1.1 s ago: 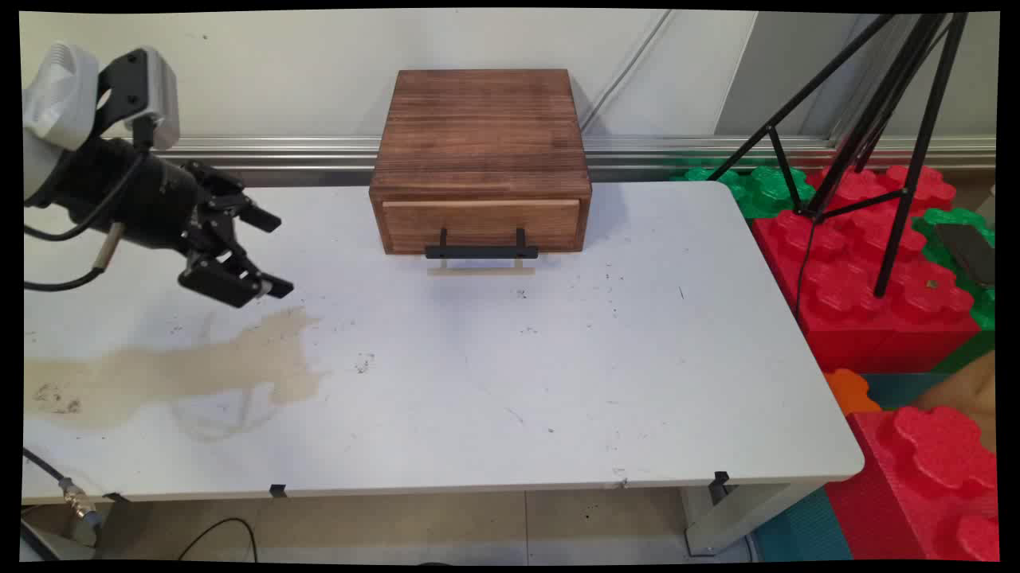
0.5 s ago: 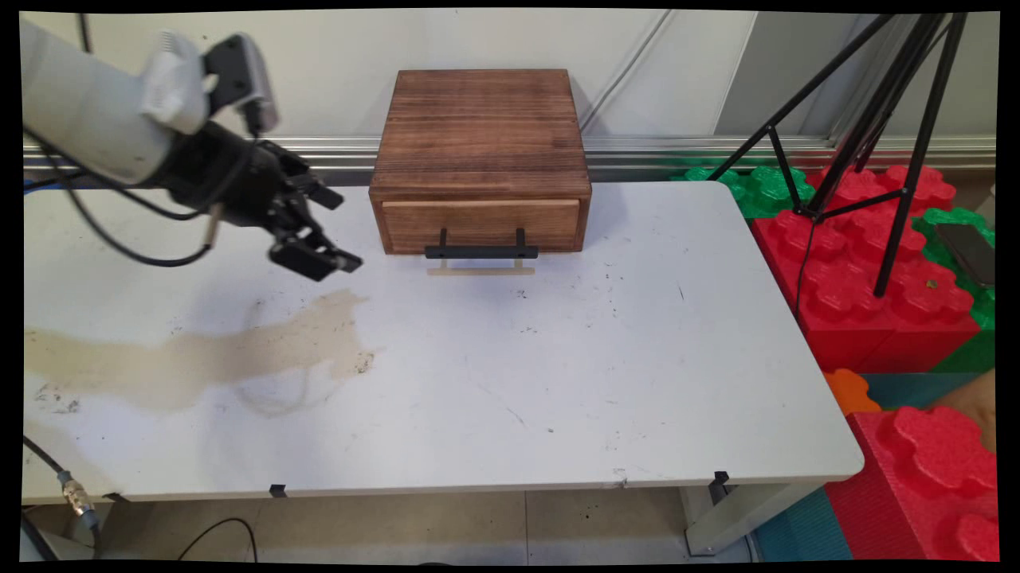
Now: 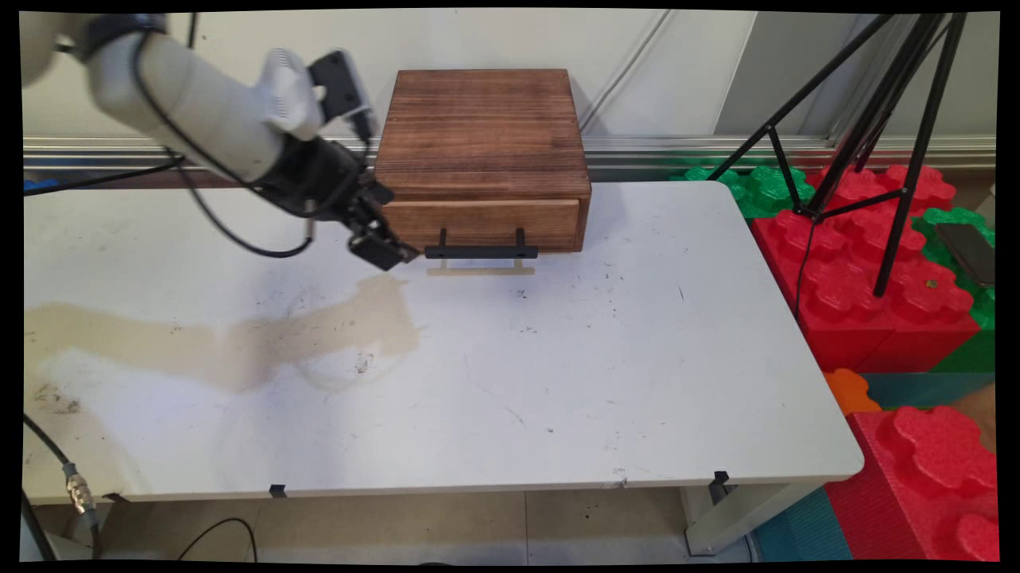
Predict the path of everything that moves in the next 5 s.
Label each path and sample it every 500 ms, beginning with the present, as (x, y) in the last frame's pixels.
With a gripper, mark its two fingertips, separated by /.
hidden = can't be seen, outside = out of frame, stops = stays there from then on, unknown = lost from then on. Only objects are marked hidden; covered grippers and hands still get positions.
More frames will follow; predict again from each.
wooden drawer with black handle: (481, 174) (481, 174) (481, 174) (481, 174) (481, 175) (481, 176) (482, 186) (483, 200) (483, 221) (483, 241) (484, 259)
robot gripper: (392, 196)/(416, 255) (429, 200)/(452, 255) (448, 212)/(469, 265) (464, 224)/(483, 276) (468, 234)/(486, 287) (472, 245)/(490, 299) (471, 260)/(488, 315) (468, 279)/(484, 335) (458, 308)/(473, 367) (449, 336)/(463, 398) (444, 360)/(458, 427)

